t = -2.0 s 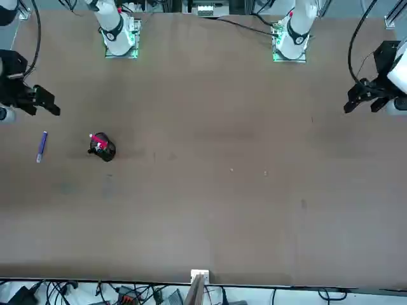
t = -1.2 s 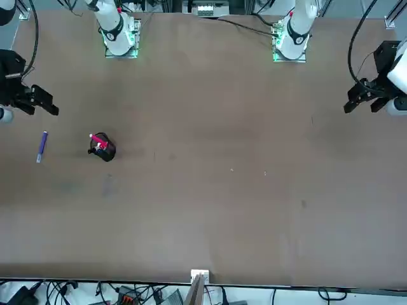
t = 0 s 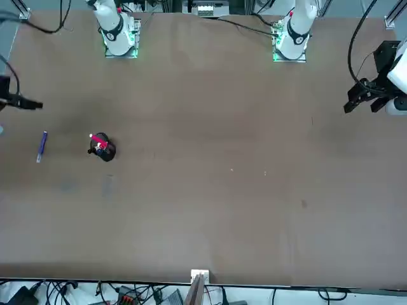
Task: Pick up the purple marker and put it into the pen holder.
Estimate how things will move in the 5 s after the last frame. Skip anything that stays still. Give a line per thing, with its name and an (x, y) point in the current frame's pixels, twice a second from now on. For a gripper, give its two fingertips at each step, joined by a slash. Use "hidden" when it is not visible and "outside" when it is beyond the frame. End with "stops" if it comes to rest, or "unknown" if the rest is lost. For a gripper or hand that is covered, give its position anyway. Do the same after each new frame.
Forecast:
purple marker: (42, 147) (42, 147) (42, 147) (42, 147) (43, 147) (43, 148) (39, 145) (36, 138) (42, 134) (46, 134) hidden
left gripper: (43, 105)/(34, 108) (43, 139)/(38, 137) (48, 159)/(45, 152) (48, 159)/(45, 152) (47, 158)/(44, 152) (44, 159)/(43, 153) (41, 157)/(39, 153) (36, 152)/(36, 148) (39, 150)/(39, 146) (47, 152)/(47, 148) (58, 156)/(58, 151)

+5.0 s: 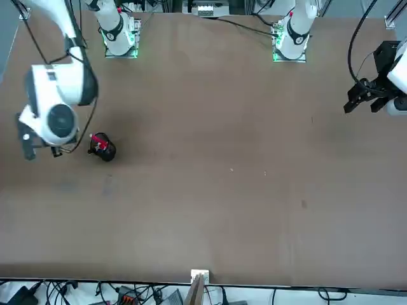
left gripper: (58, 156)/(58, 151) (73, 153)/(73, 148) (86, 151)/(86, 146) (90, 152)/(90, 147) (91, 152)/(91, 147) (92, 153)/(91, 145) (91, 152)/(91, 143) (88, 150)/(89, 141) (83, 147)/(87, 138) (76, 138)/(79, 132) (76, 125)/(64, 125)

